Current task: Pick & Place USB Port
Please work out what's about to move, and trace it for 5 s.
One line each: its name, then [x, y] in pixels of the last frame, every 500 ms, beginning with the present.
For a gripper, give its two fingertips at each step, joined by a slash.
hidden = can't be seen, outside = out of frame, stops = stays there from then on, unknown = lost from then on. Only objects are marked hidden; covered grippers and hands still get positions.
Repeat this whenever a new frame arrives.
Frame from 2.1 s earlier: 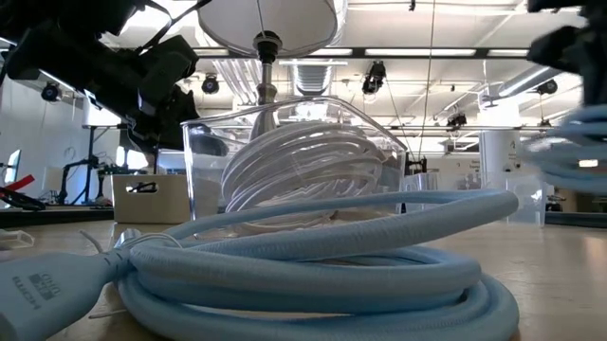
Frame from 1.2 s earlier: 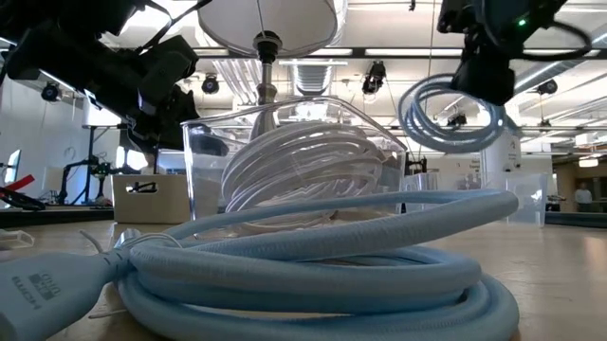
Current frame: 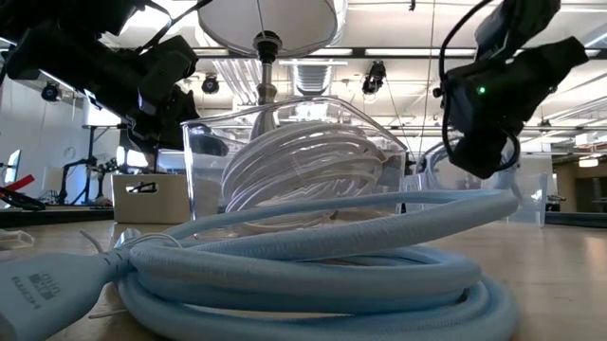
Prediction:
light blue coiled cable: [468, 174] [465, 202] stops
light blue coiled cable: [289, 271] [289, 271] [289, 271] [289, 271] [283, 273] [274, 275] [262, 279] [255, 281] [238, 286] [364, 267] [491, 207]
clear plastic bin: [294, 172] [294, 172] [294, 172] [294, 172] [294, 172] [294, 172] [294, 172] [294, 172] [284, 174] [276, 174] [275, 174]
white coiled cables: [303, 177] [303, 177] [303, 177] [303, 177] [303, 177] [303, 177] [303, 177] [303, 177] [293, 179] [286, 180] [286, 180]
robot's right gripper: [472, 147]/[472, 146] [471, 154]/[476, 147] [455, 149]/[460, 138] [424, 114]/[428, 110] [418, 60]/[413, 84] [411, 180]/[407, 195] [395, 210]/[393, 220] [379, 195]/[378, 207] [345, 249]/[348, 257] [393, 262]/[393, 262] [449, 145]/[449, 145]

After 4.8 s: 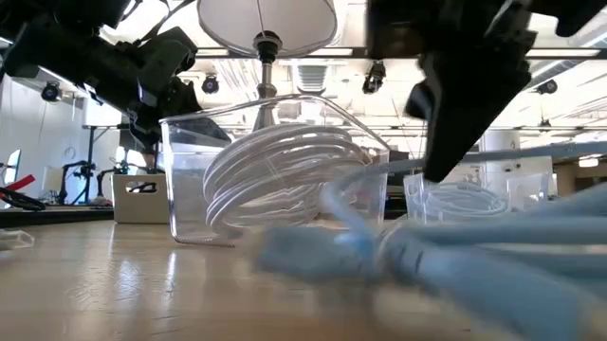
light blue coiled cable: [503, 242] [478, 158] [472, 96] [456, 91] [469, 136] [481, 182] [484, 191] stops
robot's left gripper: [227, 142]/[227, 142] [226, 143]/[227, 143] [226, 143]/[227, 143] [226, 143]/[227, 143] [226, 143]/[227, 143] [226, 143]/[227, 143] [236, 129]/[236, 128] [164, 88]/[163, 86] [43, 129]/[23, 116] outside outside
robot's right gripper: [429, 182]/[428, 182] [463, 91]/[463, 91] [477, 38]/[477, 38] [483, 53]/[484, 53] [514, 115]/[515, 115] [502, 127]/[507, 125] [473, 111]/[481, 110] [397, 73]/[401, 77] [364, 88]/[368, 93] [331, 84]/[332, 91] [333, 86]/[335, 92]

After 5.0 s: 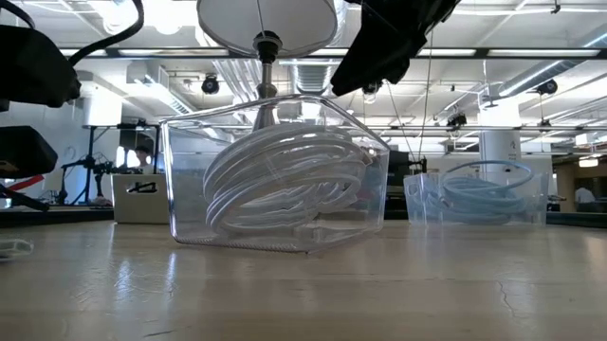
light blue coiled cable: [8, 248] [13, 245] [13, 248] [16, 227] [42, 132] [126, 41] [252, 45] [328, 58] [371, 59] [380, 58] [381, 57]
robot's left gripper: outside outside outside outside [76, 159]/[64, 158] outside [250, 38]/[251, 39] [320, 16]/[324, 16] [336, 22]/[340, 25] [334, 19]/[338, 23] [343, 8]/[347, 11]
robot's right gripper: [333, 86]/[335, 92] [334, 87]/[335, 93] [339, 95]/[339, 100] [339, 97]/[340, 102] [333, 51]/[332, 59] outside outside outside [351, 21]/[352, 22] [357, 16]/[356, 17] [364, 30]/[364, 30]

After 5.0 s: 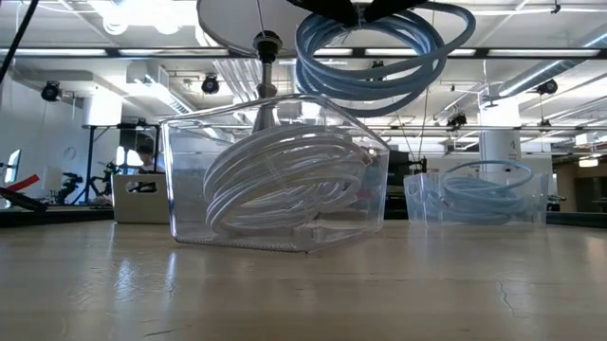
light blue coiled cable: [381, 57] [384, 64] [388, 71] [424, 86] [466, 107] [466, 128] [462, 147] [462, 162] [463, 172] [469, 183] [470, 186]
robot's left gripper: [343, 8]/[347, 11] outside/[356, 1] [345, 2]/[354, 4] outside outside outside outside outside outside outside outside
robot's right gripper: [364, 30]/[364, 30] [365, 35]/[365, 35] [368, 33]/[369, 33] [419, 37]/[420, 37] [461, 77]/[463, 75] [473, 111]/[474, 109] [466, 134]/[467, 132] [463, 125]/[465, 123] [471, 145]/[473, 143] [474, 148]/[477, 144] [467, 143]/[472, 137]

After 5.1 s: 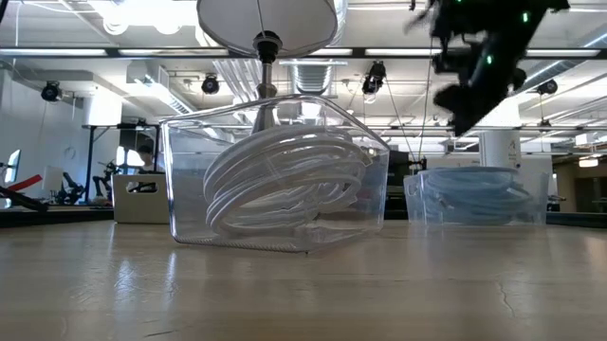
robot's left gripper: outside outside outside outside [145, 10]/[135, 3] [145, 53]/[143, 52] [147, 61]/[147, 61] [148, 83]/[148, 83] [148, 87]/[148, 87] stops
robot's right gripper: [459, 137]/[464, 132] [457, 24]/[456, 27] outside outside outside/[494, 5] [506, 29]/[499, 33] [494, 73]/[494, 73] [486, 89]/[486, 89] stops

